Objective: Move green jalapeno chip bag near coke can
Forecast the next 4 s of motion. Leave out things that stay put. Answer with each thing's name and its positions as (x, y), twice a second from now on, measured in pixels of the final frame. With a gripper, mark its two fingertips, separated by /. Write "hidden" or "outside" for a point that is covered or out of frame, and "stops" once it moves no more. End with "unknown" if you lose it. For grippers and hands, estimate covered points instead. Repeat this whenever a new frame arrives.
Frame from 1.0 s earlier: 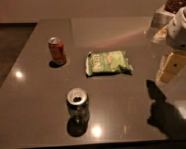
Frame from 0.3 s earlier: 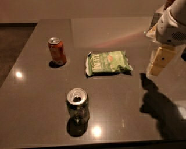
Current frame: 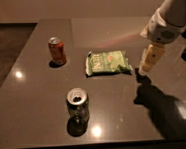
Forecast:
green jalapeno chip bag: (108, 63) (108, 63) (108, 63) (107, 63) (105, 64) (95, 66) (82, 68) (74, 69) (71, 70)
robot gripper: (142, 73)/(141, 35) (134, 72)/(133, 38) (125, 75)/(123, 45) (121, 72)/(120, 53) (117, 69)/(117, 60) (107, 69)/(107, 61) (94, 69)/(94, 61) (86, 69)/(86, 62) (83, 70)/(83, 63)

